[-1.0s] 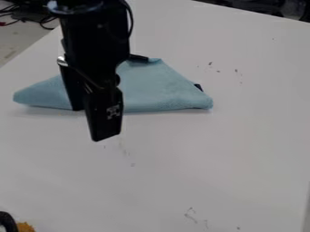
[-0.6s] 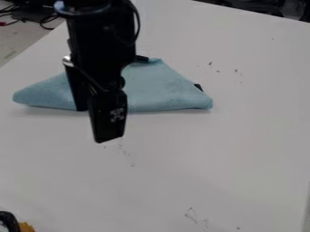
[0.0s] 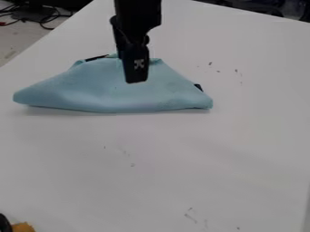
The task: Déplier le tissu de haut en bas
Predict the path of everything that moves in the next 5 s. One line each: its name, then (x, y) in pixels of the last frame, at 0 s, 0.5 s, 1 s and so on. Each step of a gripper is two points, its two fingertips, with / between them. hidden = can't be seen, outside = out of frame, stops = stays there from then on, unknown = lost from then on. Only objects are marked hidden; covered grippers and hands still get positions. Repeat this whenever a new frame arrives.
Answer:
light blue cloth: (116, 86) (116, 86) (116, 86) (116, 86) (116, 86) (116, 86) (115, 85) (114, 83) (114, 87) (111, 96) (113, 106)
black robot gripper: (137, 81)/(126, 58) (139, 60)/(136, 48) (136, 59)/(135, 49) (134, 63)/(134, 51) (134, 65)/(133, 55) (134, 64)/(134, 58) (130, 58)/(130, 53) (123, 49)/(123, 44) (121, 57)/(120, 52) (137, 90)/(135, 85) (141, 134)/(134, 130)

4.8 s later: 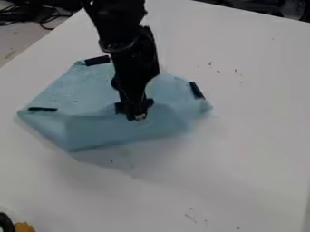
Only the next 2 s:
light blue cloth: (111, 104) (116, 109) (119, 115) (120, 121) (121, 125)
black robot gripper: (139, 120)/(134, 116) (144, 157)/(135, 151) (145, 189)/(134, 180) (147, 200)/(134, 189) (149, 199)/(128, 175)

